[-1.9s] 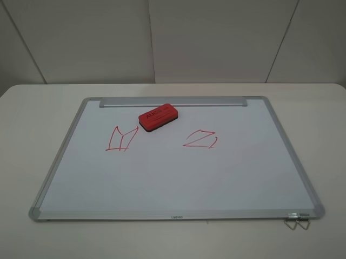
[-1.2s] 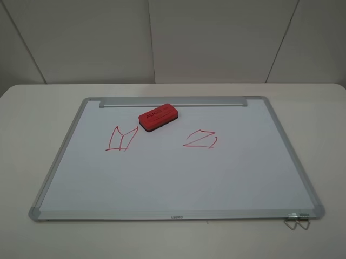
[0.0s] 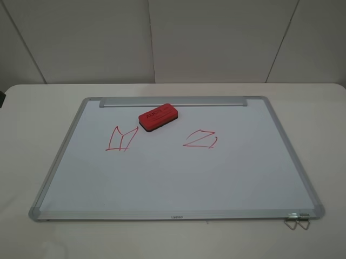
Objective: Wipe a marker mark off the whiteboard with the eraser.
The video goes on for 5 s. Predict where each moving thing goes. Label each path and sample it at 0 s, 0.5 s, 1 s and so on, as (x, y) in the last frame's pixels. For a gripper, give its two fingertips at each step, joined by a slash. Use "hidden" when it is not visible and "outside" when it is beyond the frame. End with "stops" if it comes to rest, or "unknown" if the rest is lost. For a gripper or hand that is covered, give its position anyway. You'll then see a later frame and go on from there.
red whiteboard eraser: (158, 118) (158, 118) (158, 118) (158, 118) (158, 118) (158, 118) (158, 118) (157, 117) (155, 115) (131, 108) (106, 127)
black robot gripper: (2, 105)/(0, 103) (91, 77)/(63, 73) (124, 90)/(102, 84) (157, 104)/(140, 95) (165, 114)/(150, 105) (165, 122)/(152, 112) (164, 127)/(153, 115) (163, 123)/(153, 113) (161, 121)/(151, 111) (139, 113)/(124, 105) (117, 130)/(98, 125)

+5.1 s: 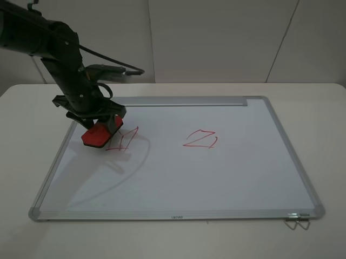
red whiteboard eraser: (102, 131) (113, 134) (123, 137) (140, 143) (141, 140) (105, 131) (124, 139) (138, 146) (114, 139) (89, 149) (71, 172)
black robot gripper: (113, 134)/(94, 129) (123, 137)/(104, 132) (133, 141)/(114, 135) (150, 147)/(131, 139) (151, 144)/(132, 137) (116, 134)/(96, 129) (132, 146)/(115, 137) (145, 155)/(129, 145) (121, 147)/(104, 138) (100, 155)/(79, 149) (85, 176)/(59, 173)

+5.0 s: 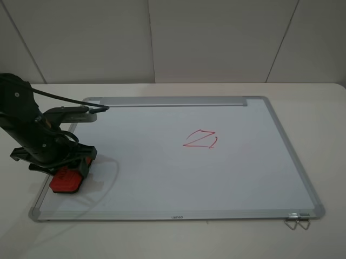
red whiteboard eraser: (71, 172) (72, 169) (77, 169) (80, 169) stops
black robot gripper: (85, 176)/(59, 173) (86, 173)/(60, 170) (90, 172)/(65, 170) (96, 162)/(66, 160) (98, 145)/(66, 143) (91, 124)/(56, 121) (76, 104)/(38, 101) outside outside outside outside

